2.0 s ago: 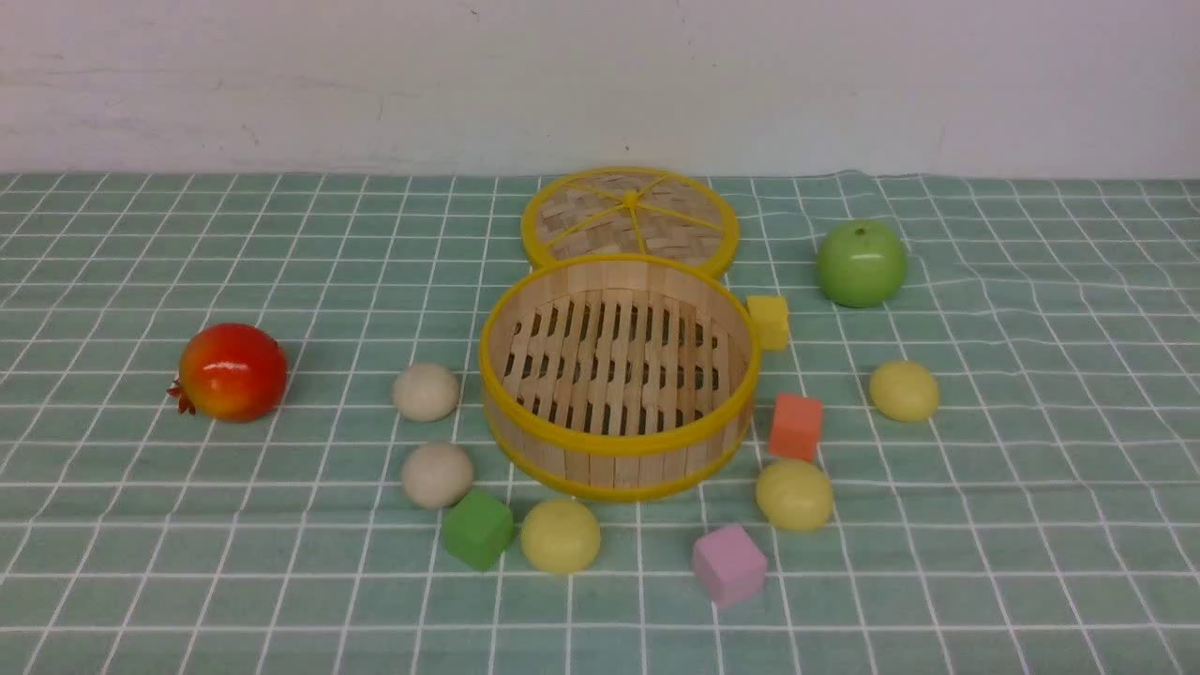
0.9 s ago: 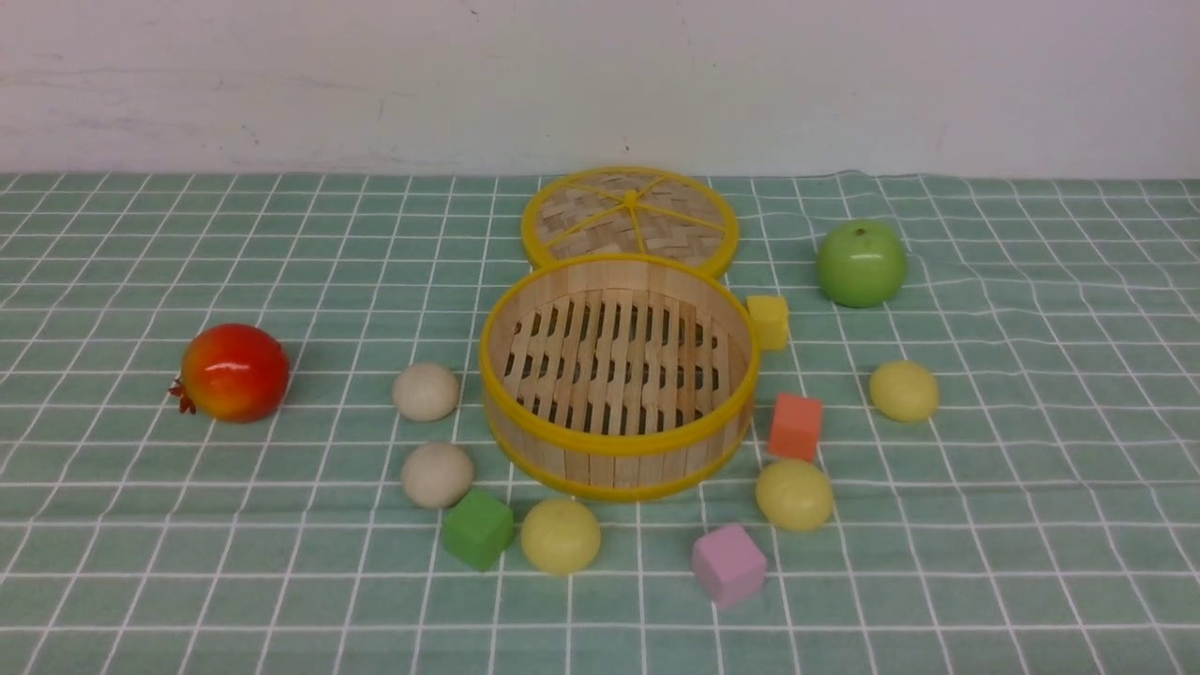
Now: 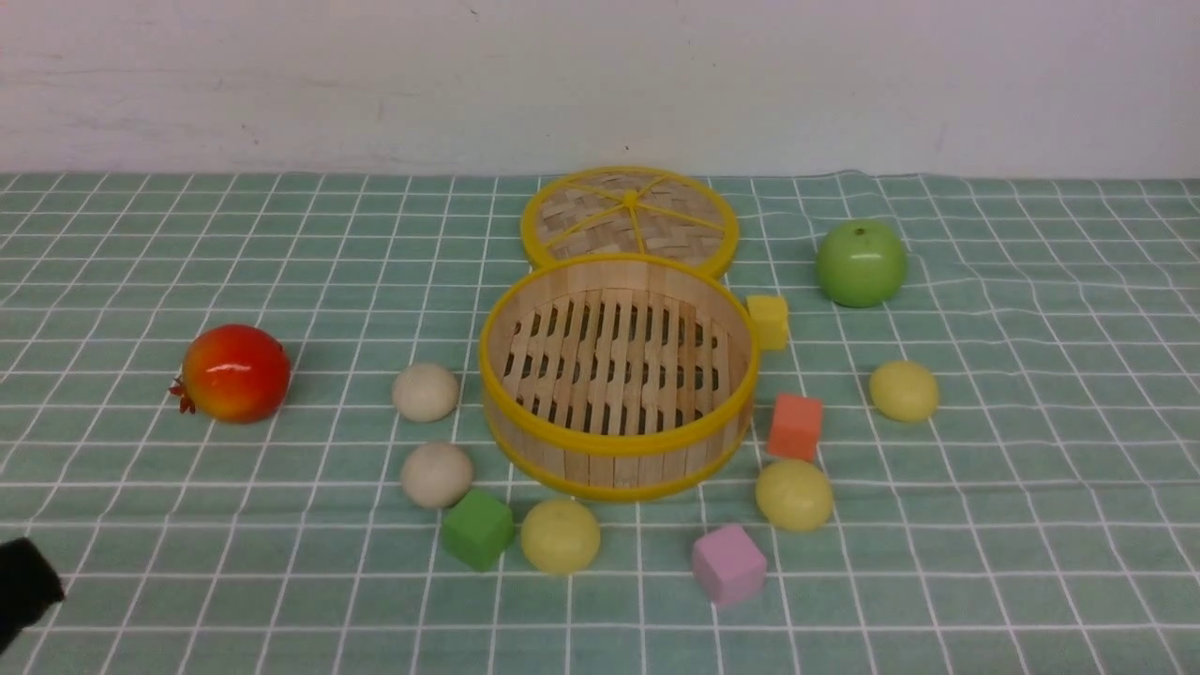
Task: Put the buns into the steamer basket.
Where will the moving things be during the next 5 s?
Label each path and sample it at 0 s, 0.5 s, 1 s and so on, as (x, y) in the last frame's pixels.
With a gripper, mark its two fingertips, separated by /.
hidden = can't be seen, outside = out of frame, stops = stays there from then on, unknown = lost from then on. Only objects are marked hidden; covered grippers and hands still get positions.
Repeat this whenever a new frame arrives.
white bun: (437, 474) (437, 474) (436, 475) (435, 476) (443, 451) (464, 387) (509, 373) (571, 392) (585, 398) stops
white bun: (424, 392) (424, 392) hidden hidden hidden (424, 392) (424, 392) (424, 392) (424, 392) (424, 392) (442, 374)
robot's left gripper: (11, 560)/(11, 560) (249, 541)/(249, 541) (411, 492)/(414, 493) (420, 440)/(459, 449) (432, 448)/(462, 455) (424, 449)/(424, 449) (564, 343)/(564, 343) (562, 365)/(597, 377) (391, 324)/(417, 329) (400, 342)/(432, 345) (410, 365)/(441, 368)

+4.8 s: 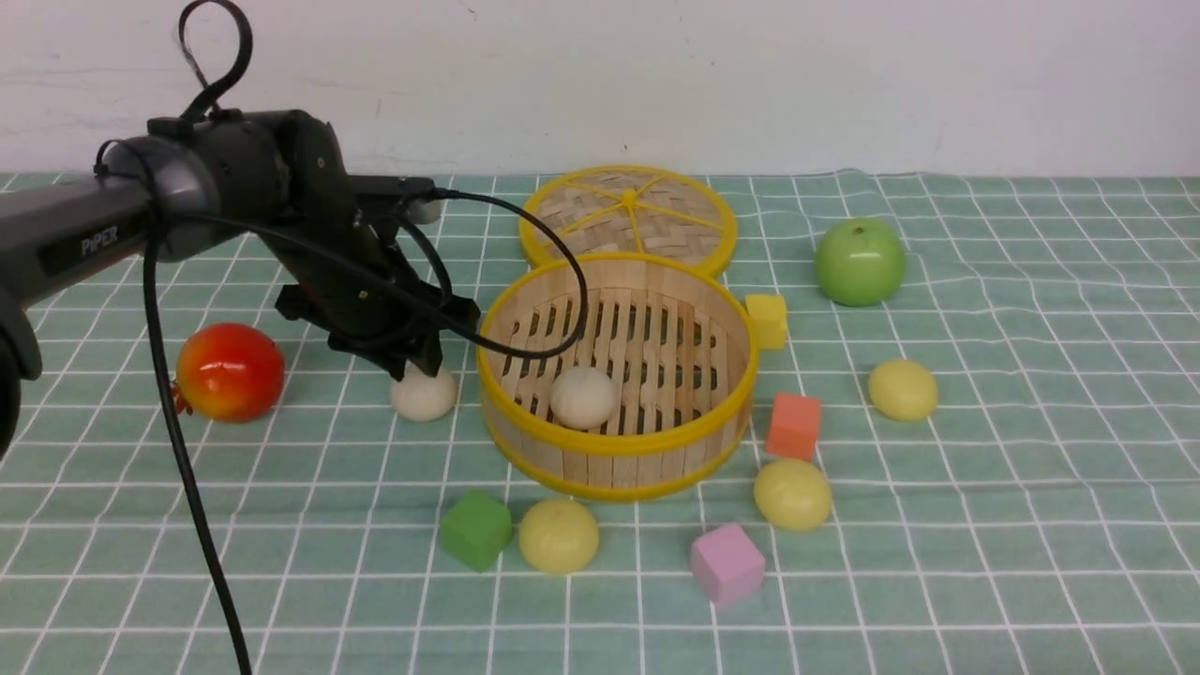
white bun: (424, 392) (471, 348) (518, 304) (544, 307) (558, 340) hidden hidden hidden hidden (561, 347) (561, 347)
yellow bun: (559, 536) (559, 536) (559, 536) (559, 536) (559, 536) (559, 536) (559, 536) (559, 540) (576, 465) (679, 362) (658, 381)
robot's left gripper: (407, 361)/(439, 365) (416, 368)/(438, 370) (445, 288)/(445, 288) (555, 312)/(568, 314) (525, 242)/(577, 245) (560, 485)/(564, 486) (549, 498)/(586, 513) (559, 512)/(577, 519) (583, 437)/(583, 437) (687, 335)/(687, 335) (652, 360)/(671, 368)

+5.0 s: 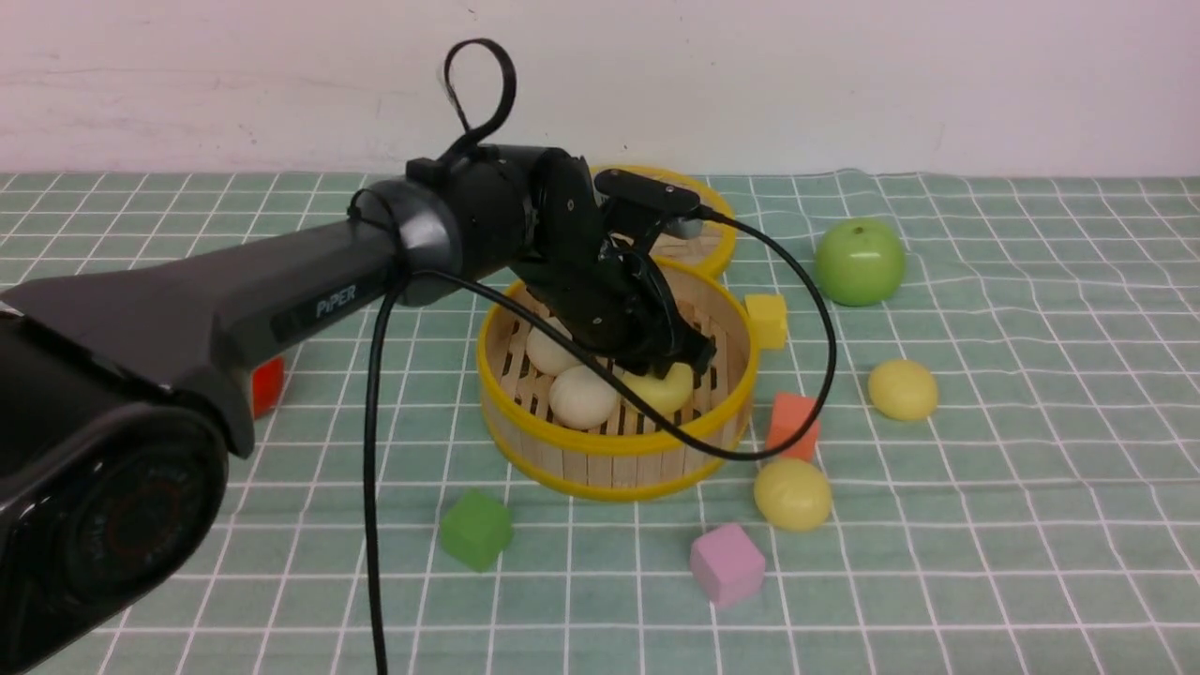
yellow bun: (793, 495) (793, 495) (793, 495) (793, 495) (793, 495) (793, 495) (795, 492) (798, 485) (802, 479) (734, 399) (622, 297)
robot's left gripper: (652, 360)/(671, 368) (631, 239)/(652, 244) (443, 330)/(443, 330) (123, 608)/(123, 608) outside outside stops
robot's right gripper: outside outside outside outside outside (1105, 563)/(1145, 558) (814, 493)/(851, 479) (771, 476)/(812, 460) (787, 482)/(801, 476) (730, 314)/(731, 313) (615, 279)/(619, 278)

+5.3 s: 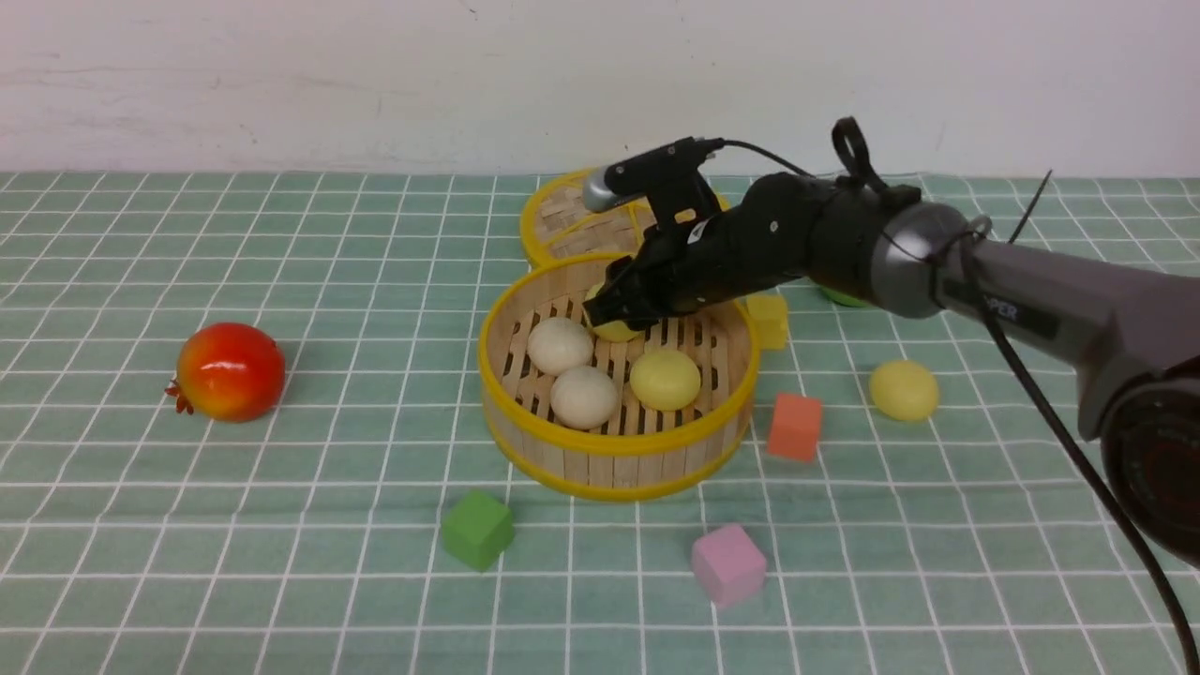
yellow bun: (904, 390) (904, 390) (904, 390) (904, 392) (904, 385) (697, 299) (669, 296) (668, 303) (668, 309) stops
robot's right gripper: (606, 303)/(638, 290) (786, 235)/(836, 208) (888, 356)/(932, 353) (877, 379)/(918, 377) (900, 371)/(902, 371) (702, 265)/(704, 265) (664, 281)/(672, 278) (654, 306)/(695, 286) (860, 180)/(901, 165) (1148, 265)/(1148, 265) outside

